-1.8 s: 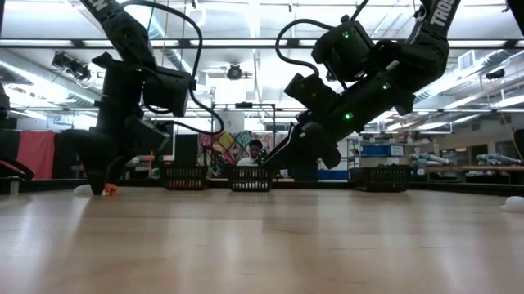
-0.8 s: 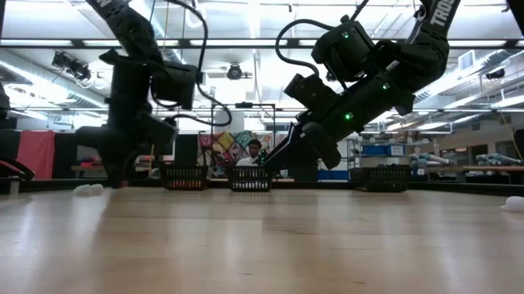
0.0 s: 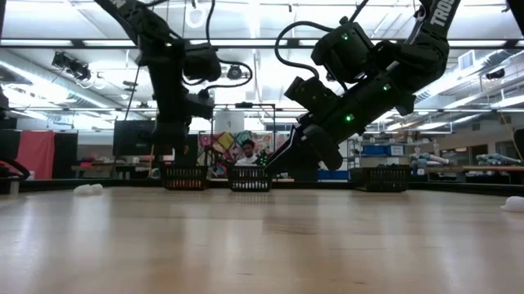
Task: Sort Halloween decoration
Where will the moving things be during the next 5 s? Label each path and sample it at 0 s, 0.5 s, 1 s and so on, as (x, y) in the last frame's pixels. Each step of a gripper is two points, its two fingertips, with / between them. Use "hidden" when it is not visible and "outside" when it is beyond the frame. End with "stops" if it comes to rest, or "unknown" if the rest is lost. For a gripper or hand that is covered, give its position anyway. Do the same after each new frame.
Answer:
robot's left gripper: (183, 150)/(182, 153) (183, 175)/(182, 178) (182, 180)/(181, 184) (186, 168)/(185, 175) (173, 133)/(173, 138) (121, 154)/(114, 156) (96, 182)/(86, 183) (104, 189)/(93, 190) (103, 187)/(94, 189) (99, 188)/(96, 189) (100, 189)/(100, 189)

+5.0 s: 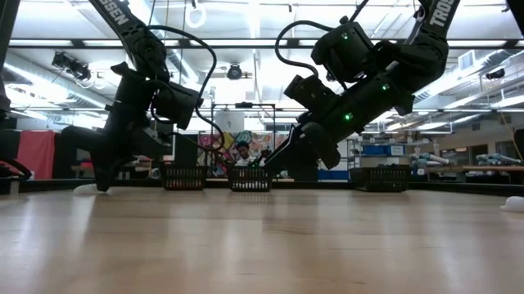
small white ghost decoration: (90, 189) (90, 189) (90, 189) (90, 189) (94, 189) (104, 189) (126, 189) (148, 189) (162, 190) (162, 190) (167, 191)
robot's left gripper: (100, 189)/(100, 189) (112, 177)/(111, 177) (86, 184)/(77, 186) (89, 191)/(83, 193) (84, 195)/(84, 195) (90, 189)/(89, 190) (106, 180)/(106, 180) (135, 186)/(135, 186) (157, 185)/(157, 185) (144, 195)/(144, 195) (174, 195)/(174, 195)
robot's right gripper: (265, 169)/(266, 163) (265, 169)/(266, 163) (265, 169)/(266, 164) (265, 169)/(266, 164) (265, 170)/(266, 164) (267, 172)/(268, 166) (272, 177)/(274, 170) (272, 177)/(273, 170) (265, 169)/(266, 164) (250, 148)/(253, 147) (247, 141)/(251, 141)

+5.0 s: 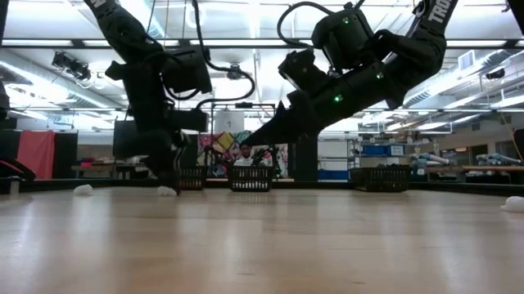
small white ghost decoration: (167, 191) (165, 191) (165, 191) (171, 192) (181, 193) hidden hidden hidden hidden hidden hidden
robot's left gripper: (174, 195)/(174, 195) (183, 173)/(183, 173) (161, 195)/(161, 195) (166, 197)/(166, 197) (181, 177)/(181, 177) (175, 137)/(175, 137) (170, 135)/(170, 135) stops
robot's right gripper: (247, 141)/(251, 141) (248, 142)/(253, 141) (247, 141)/(253, 141) (248, 143)/(253, 143) (240, 153)/(243, 154) (190, 169)/(198, 168) (159, 197)/(169, 195) (168, 208)/(172, 207) (181, 196)/(183, 195) (206, 161)/(208, 160) (225, 145)/(228, 145)

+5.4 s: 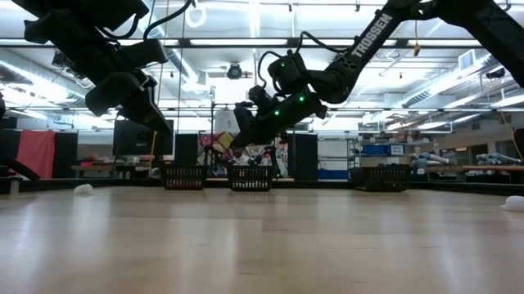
small white ghost decoration: (83, 190) (83, 190) (83, 190) (83, 190) (83, 190) (83, 190) (83, 190) (92, 190) (103, 189) (122, 189) (152, 190)
robot's left gripper: (169, 133)/(169, 133) (169, 133)/(169, 133) (138, 155)/(137, 157) (97, 178)/(100, 181) (90, 179)/(95, 181) (76, 190)/(80, 193) (79, 195)/(81, 197) (88, 194)/(88, 194) (92, 193)/(92, 193) (110, 190)/(110, 190) (144, 184)/(144, 184)
robot's right gripper: (233, 144)/(236, 145) (231, 144)/(237, 145) (223, 101)/(227, 104) (208, 94)/(211, 98) (212, 103)/(214, 105) (210, 99)/(213, 102) (210, 100)/(213, 102) (211, 101)/(213, 104) (212, 104)/(215, 107) (217, 113)/(219, 114) (220, 119)/(223, 119)

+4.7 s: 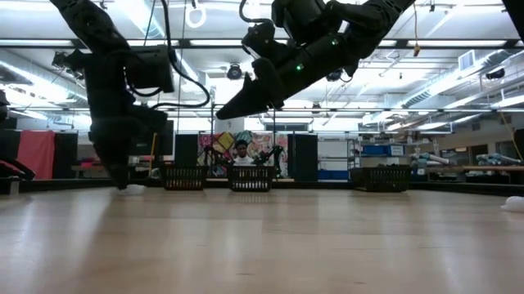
small white ghost decoration: (133, 189) (164, 191) (196, 192) (204, 192) (204, 192) hidden hidden hidden hidden hidden hidden
robot's left gripper: (122, 188)/(122, 188) (157, 181)/(157, 181) (184, 193)/(184, 193) (194, 194)/(194, 194) (185, 191)/(185, 191) (170, 160)/(170, 160) (164, 150)/(164, 150) stops
robot's right gripper: (218, 115)/(221, 115) (222, 121)/(224, 123) (220, 145)/(223, 147) (205, 171)/(211, 171) (194, 182)/(199, 181) (188, 194)/(194, 194) (190, 202)/(192, 201) (195, 193)/(198, 192) (200, 177)/(203, 176) (221, 142)/(225, 142) (229, 147)/(234, 148)

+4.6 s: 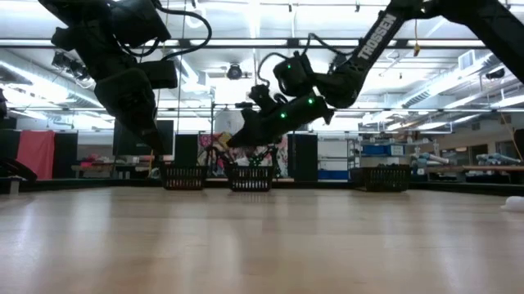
robot's left gripper: (162, 152)/(162, 152) (162, 151)/(162, 151) (164, 151)/(164, 151) (178, 141)/(178, 141) (182, 138)/(182, 138) (182, 138)/(182, 138) (203, 119)/(203, 119) (220, 97)/(220, 97) stops
robot's right gripper: (225, 143)/(229, 144) (231, 148)/(236, 149) (243, 146)/(248, 148) (243, 146)/(248, 148) (240, 144)/(246, 146) (253, 126)/(258, 128) (317, 122)/(319, 126) (419, 142)/(411, 147) outside/(497, 177) outside/(515, 210) outside/(515, 210)

